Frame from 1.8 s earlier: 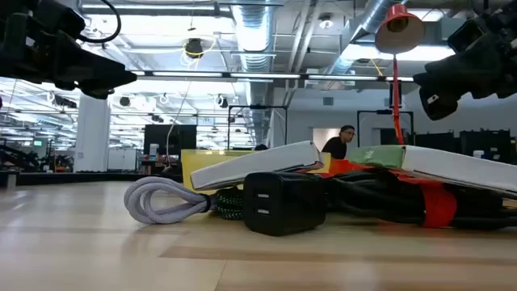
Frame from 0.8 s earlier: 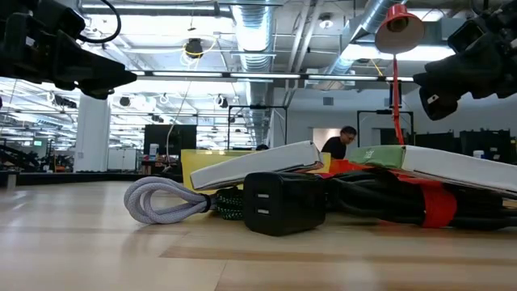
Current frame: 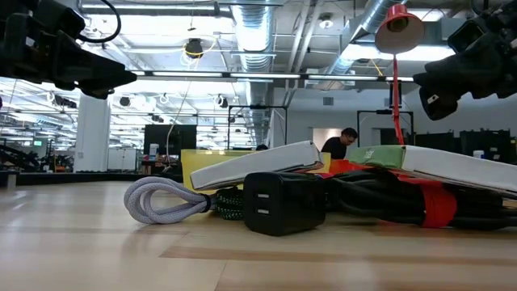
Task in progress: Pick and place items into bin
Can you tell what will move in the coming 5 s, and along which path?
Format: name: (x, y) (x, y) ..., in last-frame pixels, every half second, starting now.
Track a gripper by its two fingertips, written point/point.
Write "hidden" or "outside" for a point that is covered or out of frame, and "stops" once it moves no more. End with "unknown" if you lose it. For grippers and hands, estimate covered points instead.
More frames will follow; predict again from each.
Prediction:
robot's right gripper: (425, 71)/(414, 80) (425, 71)/(414, 80) (425, 69)/(414, 78) (397, 41)/(395, 48) (399, 70)/(397, 81) (421, 100)/(415, 128) (442, 112)/(434, 146) (445, 128)/(436, 163) (452, 143)/(440, 181) (450, 149)/(437, 189) (440, 149)/(427, 190)

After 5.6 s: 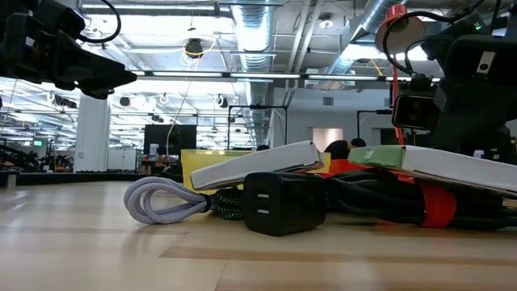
white and green card reader box: (440, 168) (440, 168) (440, 168) (440, 169) (438, 172) (437, 175) (437, 172) (435, 164) (435, 152) (436, 132) (406, 84)
robot's right gripper: (438, 147)/(424, 188) (437, 149)/(425, 187) (434, 159)/(422, 194) (433, 162)/(424, 191) (431, 164)/(425, 186) (432, 167)/(428, 182) (436, 158)/(432, 171) (430, 134)/(427, 143) (435, 121)/(431, 130) (437, 102)/(433, 112) (401, 63)/(397, 72)

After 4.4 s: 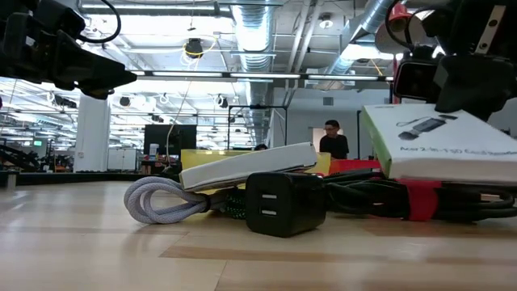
white and green card reader box: (439, 144) (421, 86) (346, 79) (346, 95) (356, 113) (364, 136) (364, 145) (364, 145) (364, 145) (364, 145) (366, 150)
robot's right gripper: (440, 112)/(436, 122) (413, 65)/(408, 75) (370, 59)/(367, 63) (364, 79)/(364, 80) (372, 99)/(373, 99) (374, 115)/(374, 116) (373, 125)/(372, 126) stops

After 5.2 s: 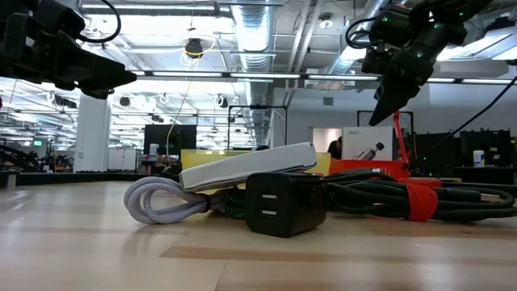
robot's right gripper: (372, 122)/(370, 125) (366, 119)/(365, 123) (364, 117)/(363, 121) (366, 95)/(356, 99) (348, 41)/(342, 59) (292, 49)/(301, 87) (283, 54)/(300, 95) (293, 50)/(315, 85) (276, 95)/(304, 130) (268, 100)/(301, 137) (277, 126)/(310, 157)

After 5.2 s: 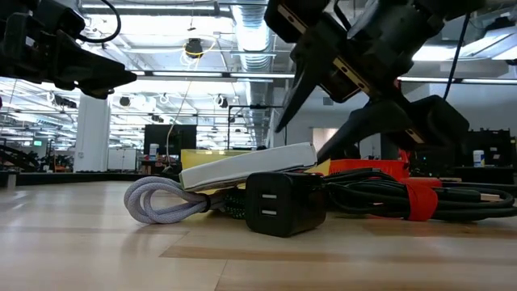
white card reader box: (249, 167) (249, 167) (249, 167) (233, 178) (217, 188) (200, 191) (191, 192) (184, 192) stops
black USB wall charger: (285, 204) (285, 204) (285, 204) (337, 218) (389, 232) (389, 232) (389, 232) (389, 232) (390, 232) stops
coiled grey braided cable: (192, 200) (192, 200) (192, 200) (171, 199) (150, 197) (139, 196) (135, 196) (130, 196) stops
green and black braided cable: (266, 202) (266, 202) (266, 202) (264, 202) (263, 201) (258, 200) (256, 200) stops
robot's right gripper: (280, 134)/(313, 163) (283, 137)/(318, 166) (281, 136)/(316, 165) (264, 161)/(300, 193) (253, 182)/(278, 204) (264, 192)/(265, 193) (259, 186)/(259, 186) (245, 153)/(245, 153) (294, 93)/(294, 93) (364, 54)/(364, 54) (414, 75)/(414, 75)

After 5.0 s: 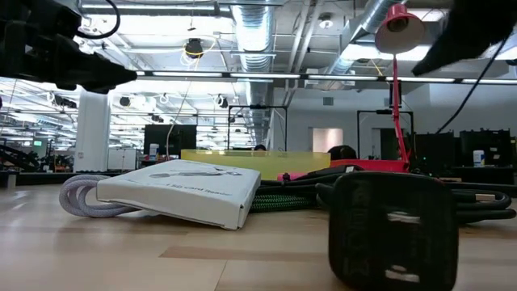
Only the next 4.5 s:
robot's left gripper: (135, 77)/(124, 73) (135, 78)/(124, 70) (140, 65)/(135, 56) (141, 68)/(138, 55) (141, 76)/(130, 64) (137, 98)/(125, 78) (119, 144)/(114, 120) (112, 187)/(111, 164) (136, 196)/(135, 174) (143, 195)/(143, 174)
robot's right gripper: (414, 75)/(414, 75) (408, 73)/(408, 73) (421, 58)/(421, 58) (418, 47)/(418, 47) (417, 45)/(417, 45) (417, 42)/(417, 42) stops

